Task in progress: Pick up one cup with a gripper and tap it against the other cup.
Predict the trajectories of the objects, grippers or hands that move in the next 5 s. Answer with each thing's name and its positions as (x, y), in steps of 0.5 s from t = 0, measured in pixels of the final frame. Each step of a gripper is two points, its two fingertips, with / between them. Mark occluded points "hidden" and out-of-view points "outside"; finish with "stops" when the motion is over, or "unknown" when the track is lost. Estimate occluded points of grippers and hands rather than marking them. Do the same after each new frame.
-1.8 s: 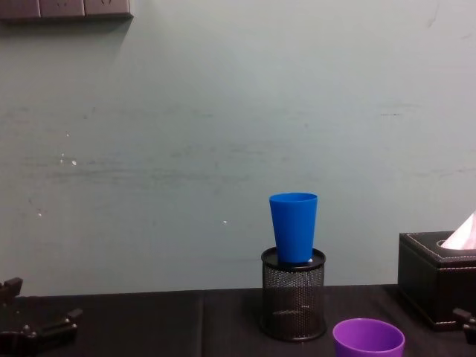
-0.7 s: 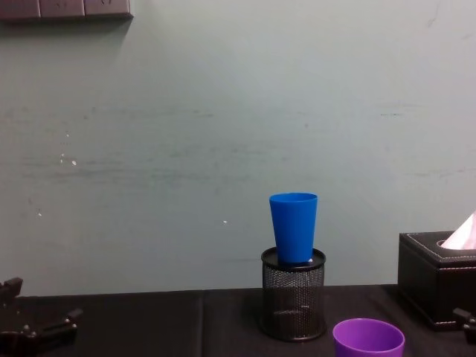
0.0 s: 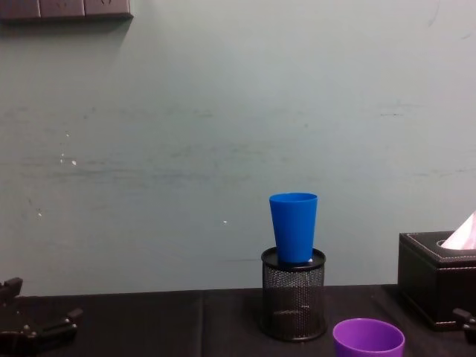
robot's right gripper: (458, 316)/outside (458, 316)/outside (458, 316)/outside (458, 316)/outside (455, 299)/outside (448, 325)/outside outside/(453, 332) outside/(418, 341) outside/(387, 333) outside/(370, 327) outside/(368, 325)

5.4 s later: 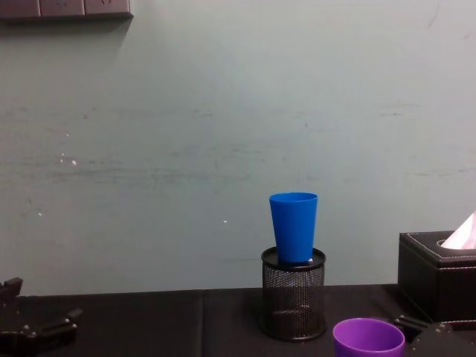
purple plastic cup: (368, 345) (368, 345) (368, 345) (368, 345) (368, 345) (368, 345) (368, 345) (368, 345) (362, 328) (356, 298) (350, 258)
robot's right gripper: outside/(369, 325) outside/(365, 329) outside/(364, 330) outside/(364, 330) outside/(364, 330) outside/(364, 330) outside/(364, 330) outside/(364, 330) (334, 356)/(353, 325) (334, 277)/(352, 253) (326, 238)/(341, 216)

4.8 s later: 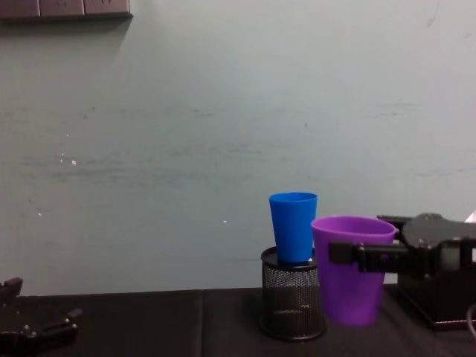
purple plastic cup: (353, 268) (347, 242) (346, 242) (347, 243) (347, 243) (347, 243) (347, 243) (347, 243) (344, 240) (339, 230) (328, 223)
robot's right gripper: (330, 250)/(345, 229) (324, 224)/(337, 204) (323, 224)/(337, 204) (324, 224)/(338, 204) (324, 225)/(338, 204) (324, 225)/(338, 204) (324, 225)/(338, 204) (324, 225)/(338, 204) (325, 225)/(338, 205) (325, 213)/(339, 198) (305, 204)/(321, 192)

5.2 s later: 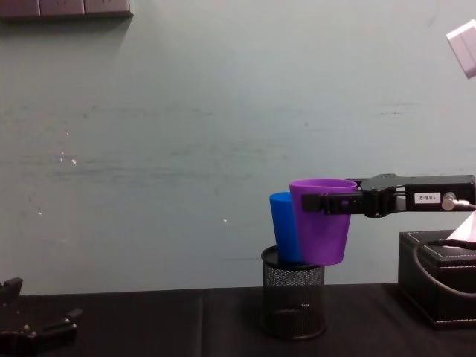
purple plastic cup: (323, 220) (316, 219) (311, 219) (307, 216) (305, 211) stops
robot's right gripper: (303, 201)/(318, 189) (297, 202)/(313, 190) (294, 202)/(310, 191) (289, 201)/(306, 190) (287, 195)/(304, 183) stops

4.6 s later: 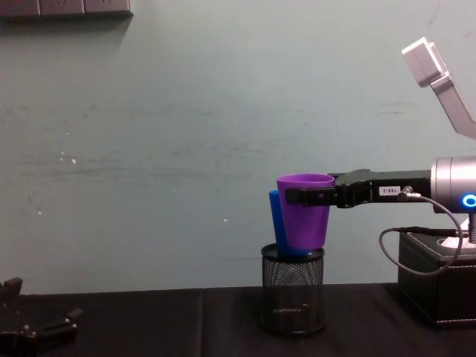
purple plastic cup: (305, 210) (305, 210) (305, 210) (304, 212) (303, 215) (303, 225) (306, 247) (309, 268) (308, 272) stops
robot's right gripper: (287, 194)/(305, 183) (287, 194)/(305, 183) (287, 194)/(305, 183) (285, 194)/(302, 182) (284, 199)/(299, 186) (284, 201)/(299, 188) (282, 208)/(296, 192) (286, 250)/(301, 228) (284, 259)/(299, 235) stops

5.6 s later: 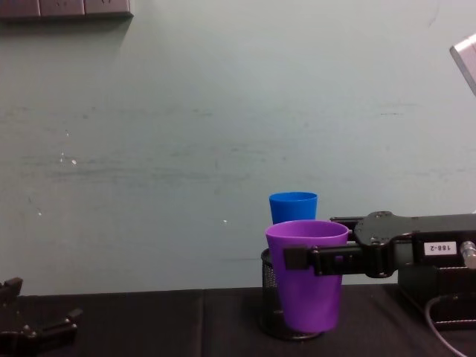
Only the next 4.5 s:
purple plastic cup: (308, 274) (308, 274) (308, 274) (306, 276) (311, 302) (315, 327) (316, 341) (316, 349) (317, 351) (317, 353)
robot's right gripper: (285, 257)/(300, 234) (285, 257)/(300, 234) (285, 257)/(300, 234) (285, 257)/(300, 234) (288, 281)/(303, 256) (296, 338)/(307, 306) outside/(305, 331) outside/(306, 336) outside/(307, 340) outside/(307, 343)

